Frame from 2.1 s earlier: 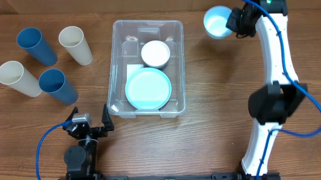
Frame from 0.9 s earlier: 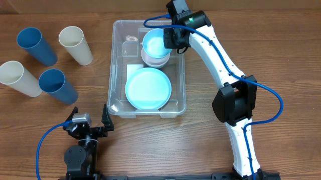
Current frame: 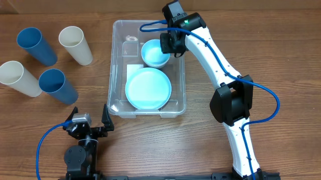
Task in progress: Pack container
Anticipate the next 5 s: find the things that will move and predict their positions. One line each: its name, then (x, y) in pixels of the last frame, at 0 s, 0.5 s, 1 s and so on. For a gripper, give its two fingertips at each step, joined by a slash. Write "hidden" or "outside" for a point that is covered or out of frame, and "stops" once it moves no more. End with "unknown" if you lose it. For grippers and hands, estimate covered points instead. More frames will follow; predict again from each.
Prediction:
robot's left gripper: (78, 107)/(105, 105) (78, 107)/(105, 105) (78, 107)/(105, 105) (78, 107)/(105, 105) (82, 106)/(109, 107) (71, 95)/(104, 96) (76, 88)/(104, 87) (68, 89)/(96, 81) (70, 87)/(97, 78) (63, 80)/(90, 73) (58, 77)/(83, 73)
robot's right gripper: (165, 50)/(173, 50) (245, 12)/(272, 23) (274, 21)/(297, 38) stops

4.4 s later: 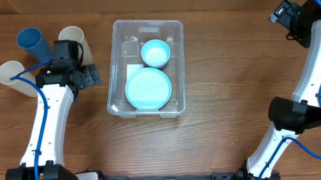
blue cup: (58, 87) hidden hidden hidden hidden hidden hidden (128, 35) stops
robot's left gripper: (66, 85)/(93, 77) (60, 76)/(87, 72) (72, 80)/(72, 80) (83, 61)/(83, 60) (130, 33)/(130, 33) (137, 41)/(137, 41) (134, 38)/(139, 39) (126, 29)/(149, 31) (56, 24)/(90, 19) (25, 36)/(51, 23) (28, 41)/(48, 30)

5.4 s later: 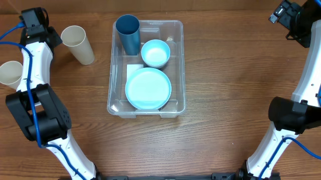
blue cup: hidden (21, 29) hidden hidden (128, 30) stops
cream cup: (78, 45) (78, 45) (78, 45) (78, 45) (78, 45) (78, 45) (78, 45) (78, 45) (78, 45) (80, 44) (90, 38)
robot's left gripper: (45, 41)/(45, 41) (35, 17)/(35, 17) (133, 21)/(133, 21) (132, 27)/(132, 27) (127, 26)/(141, 30) (121, 1)/(137, 5) (93, 21)/(111, 23) (70, 34)/(89, 33) (76, 43)/(92, 42) (85, 40)/(89, 40) (84, 36)/(84, 36)

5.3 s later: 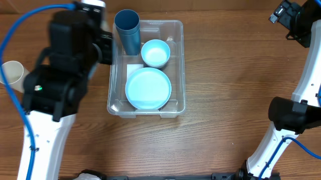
cream cup: (96, 34) hidden (126, 54) stops
cream cup: (21, 78) (21, 78) (21, 78) (21, 78) (21, 78) (21, 78) (21, 78) (21, 78) (21, 78) (21, 78) (59, 63)
robot's left gripper: (100, 32)/(100, 32) (140, 49)/(140, 49) (132, 50)/(132, 50) (129, 51)/(135, 52) (127, 40)/(138, 42) (101, 39)/(124, 42) (47, 49)/(72, 43) (31, 70)/(53, 59) (9, 67)/(30, 53) (36, 73)/(36, 73) (55, 43)/(55, 43)

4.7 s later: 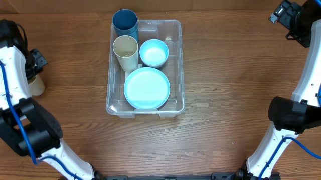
cream cup: (23, 78) (83, 54) (123, 46) (125, 50) stops
robot's left gripper: (38, 72)/(38, 71) (98, 37)/(98, 37) (131, 46)/(131, 46) (131, 48)/(131, 48) (122, 41)/(136, 45) (92, 40)/(113, 43) (68, 50)/(106, 50) (17, 92)/(64, 83) (72, 107)/(104, 103) (82, 115)/(112, 112) (85, 129)/(113, 127)

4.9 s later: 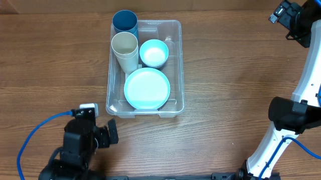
robot's left gripper: (85, 122)/(113, 120) (86, 137)/(113, 136) (86, 137)/(113, 135) (81, 108)/(109, 106) (94, 102)/(118, 101) (97, 109)/(121, 107) (81, 108)/(105, 103) stops
robot's right gripper: (273, 21)/(297, 38) (273, 21)/(297, 38) (273, 21)/(297, 38) (273, 21)/(297, 38) (273, 21)/(297, 38) (273, 21)/(297, 38) (273, 21)/(297, 38) (273, 21)/(297, 38) (273, 21)/(297, 38) (285, 35)/(313, 56) (272, 90)/(303, 108)

